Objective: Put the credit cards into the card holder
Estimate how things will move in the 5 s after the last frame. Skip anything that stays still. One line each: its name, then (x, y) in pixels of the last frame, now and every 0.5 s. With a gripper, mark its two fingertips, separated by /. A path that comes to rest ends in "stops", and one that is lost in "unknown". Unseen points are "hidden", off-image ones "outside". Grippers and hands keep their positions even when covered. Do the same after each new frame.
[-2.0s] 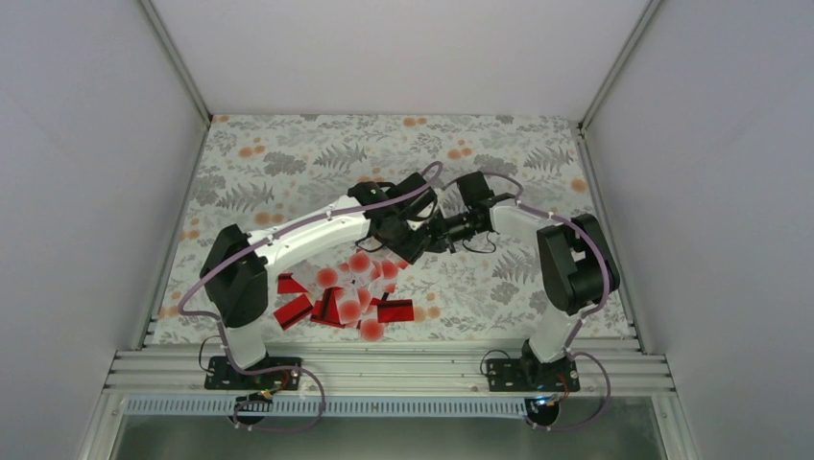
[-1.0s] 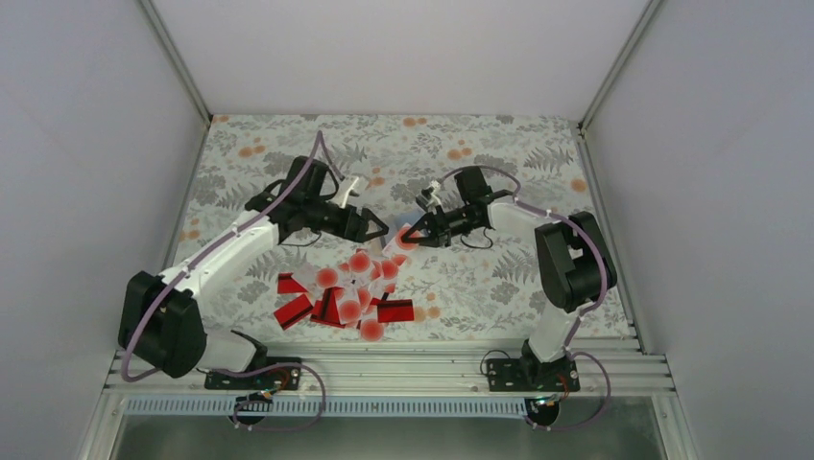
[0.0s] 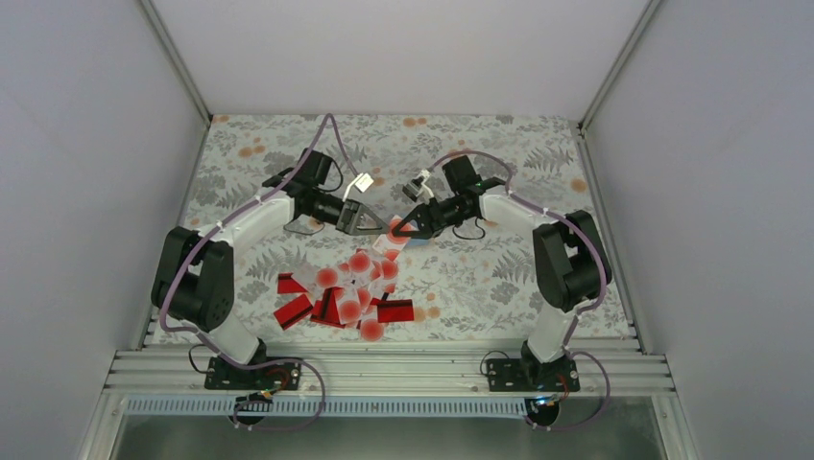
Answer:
robot's left gripper: (387, 229)/(388, 229) (387, 231)/(387, 231) (388, 234)/(389, 234) (388, 235)/(388, 235) (383, 228)/(384, 228) (380, 230)/(380, 230) (389, 239)/(389, 239) (391, 238)/(391, 238) (395, 233)/(395, 233) (398, 233)/(399, 232) (403, 228)/(404, 227)
robot's right gripper: (394, 234)/(393, 235) (393, 235)/(393, 236) (392, 235)/(392, 236) (392, 235)/(391, 236) (392, 224)/(399, 230) (410, 203)/(424, 208) (411, 201)/(426, 207) (412, 214)/(425, 219) (418, 224)/(429, 228) stops

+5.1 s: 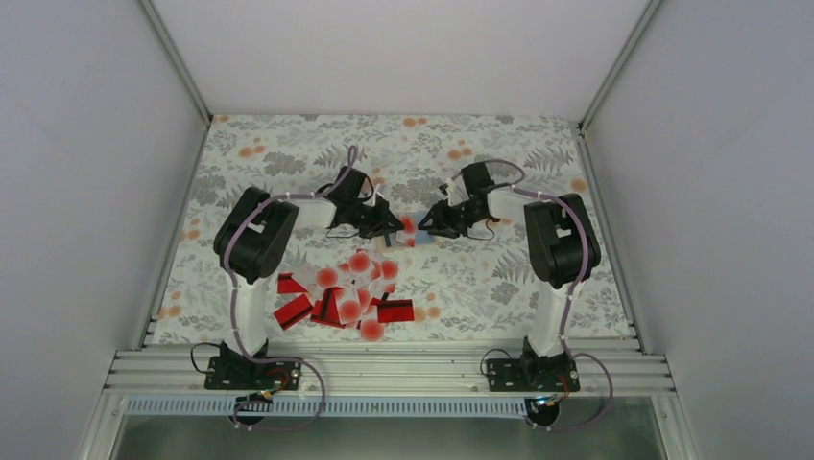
card holder with blue sleeves: (408, 230) (408, 230) (408, 230) (408, 230) (408, 229) (408, 229) (409, 228) (409, 228) (405, 228) (397, 230) (389, 231)
robot's left gripper: (403, 228)/(404, 228) (406, 226)/(406, 226) (409, 227)/(409, 227) (410, 227)/(411, 226) (411, 226)/(411, 226) (416, 226)/(416, 226) (419, 224)/(419, 224) (416, 226)/(424, 221) (413, 225)/(432, 217) (403, 227)/(433, 217) (393, 231)/(426, 224)
robot's right gripper: (421, 228)/(430, 232) (426, 229)/(435, 234) (427, 231)/(437, 236) (427, 233)/(435, 237) (428, 234)/(435, 238) (427, 236)/(434, 240) (428, 236)/(434, 240) (428, 237)/(436, 241) (432, 239)/(441, 244) (435, 236)/(445, 240) (431, 222)/(441, 226)

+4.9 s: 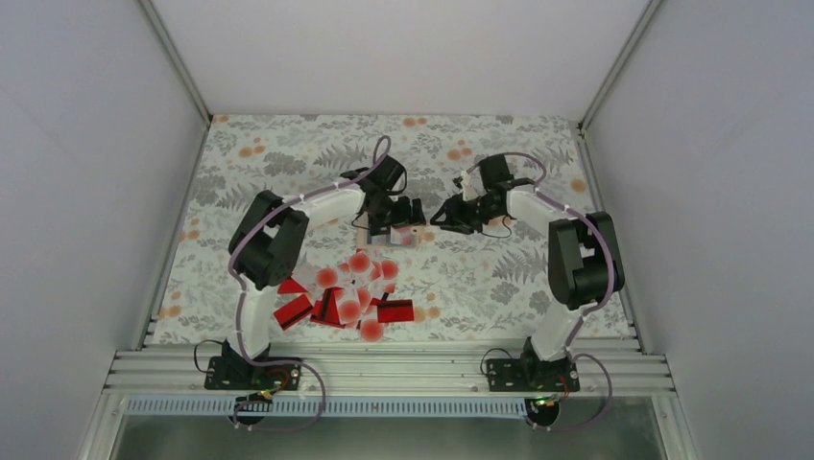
robot's left gripper: (393, 231)/(425, 223) (378, 228)/(413, 226) (365, 226)/(387, 226) (375, 228)/(385, 228) (380, 226)/(387, 227) stops
robot's right gripper: (431, 222)/(441, 226) (433, 215)/(444, 220) (420, 203)/(430, 209) (408, 205)/(418, 211) (407, 214)/(417, 220) (406, 218)/(415, 224) (405, 218)/(414, 224) (406, 215)/(416, 220) (403, 214)/(413, 220) stops

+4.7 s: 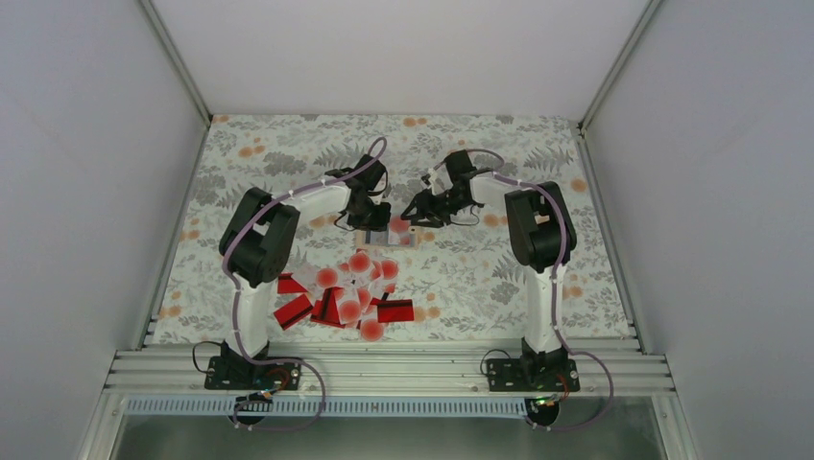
white card with red circles: (401, 230) (400, 230) (398, 230) (397, 230) (397, 230) (393, 230) (386, 230) (378, 230) hidden hidden hidden
robot's left gripper: (383, 228)/(386, 229) (384, 228)/(387, 229) (385, 228)/(388, 228) (385, 228)/(388, 229) (385, 228)/(388, 229) (384, 228)/(387, 228) (366, 223)/(369, 223) (350, 223)/(353, 223) (348, 227)/(351, 227) (354, 230)/(362, 229) (332, 253)/(347, 253)
robot's right gripper: (402, 218)/(412, 224) (400, 218)/(409, 224) (396, 220)/(405, 226) (393, 224)/(403, 230) (395, 218)/(407, 224) (391, 219)/(403, 224) (384, 215)/(395, 220) (370, 214)/(381, 220) (378, 215)/(389, 219) (399, 229)/(412, 232) (384, 252)/(397, 252)

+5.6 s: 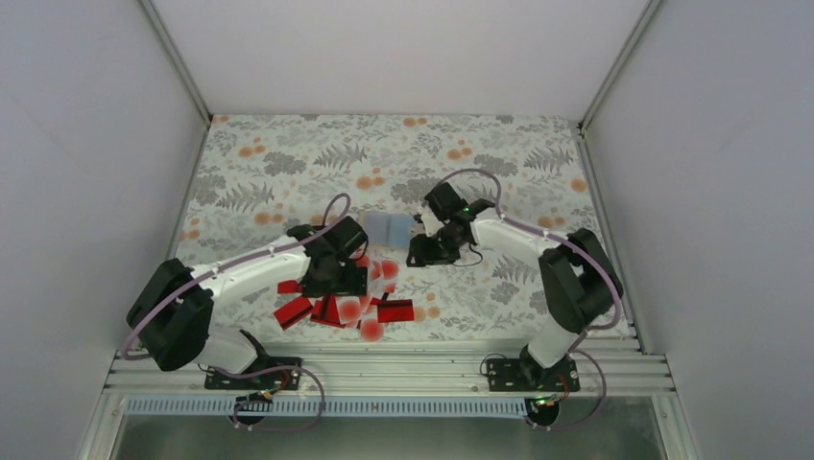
red card with black stripe: (329, 314) (329, 314) (331, 314) (338, 318) stops
white card with red circles: (348, 305) (349, 305) (351, 308) (360, 314) (368, 318) stops
robot's left gripper: (323, 292)/(362, 291) (331, 310)/(367, 303) (340, 311)/(365, 305) (354, 317)/(375, 314) (351, 320)/(387, 313) (366, 310)/(393, 308) (367, 308)/(386, 310) (373, 311)/(388, 315) (376, 313)/(390, 317) stops
robot's right gripper: (408, 264)/(425, 262) (420, 278)/(438, 276) (425, 280)/(442, 277) (420, 282)/(436, 280) (413, 280)/(429, 279) (421, 300)/(438, 304) (414, 321)/(430, 332) (396, 336)/(412, 346) (384, 342)/(399, 350) (377, 341)/(391, 350) (374, 340)/(388, 348)

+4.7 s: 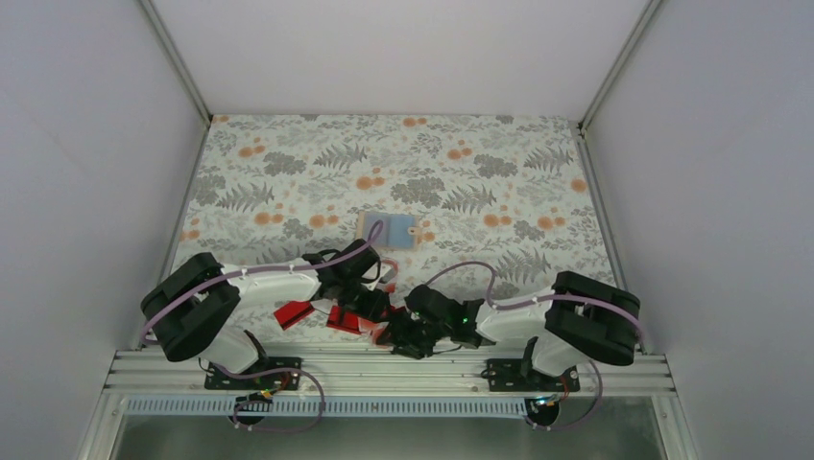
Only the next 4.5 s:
white card with red circles: (380, 334) (379, 334) (376, 335) (371, 335) (371, 332) (369, 329) (367, 325) stops
robot's left gripper: (378, 314)/(391, 319) (379, 314)/(391, 319) (378, 314)/(390, 318) (377, 315)/(389, 318) (366, 313)/(383, 318) (345, 309)/(363, 314) (345, 323)/(356, 324) (356, 328)/(363, 329) (355, 331)/(362, 332) (354, 335)/(361, 336)
robot's right gripper: (376, 341)/(390, 350) (374, 338)/(387, 346) (375, 333)/(386, 340) (376, 333)/(381, 338) (379, 330)/(380, 331) (378, 325)/(379, 326) (375, 320)/(377, 321) (372, 316)/(374, 317) (365, 312)/(369, 314) (358, 313)/(361, 314)

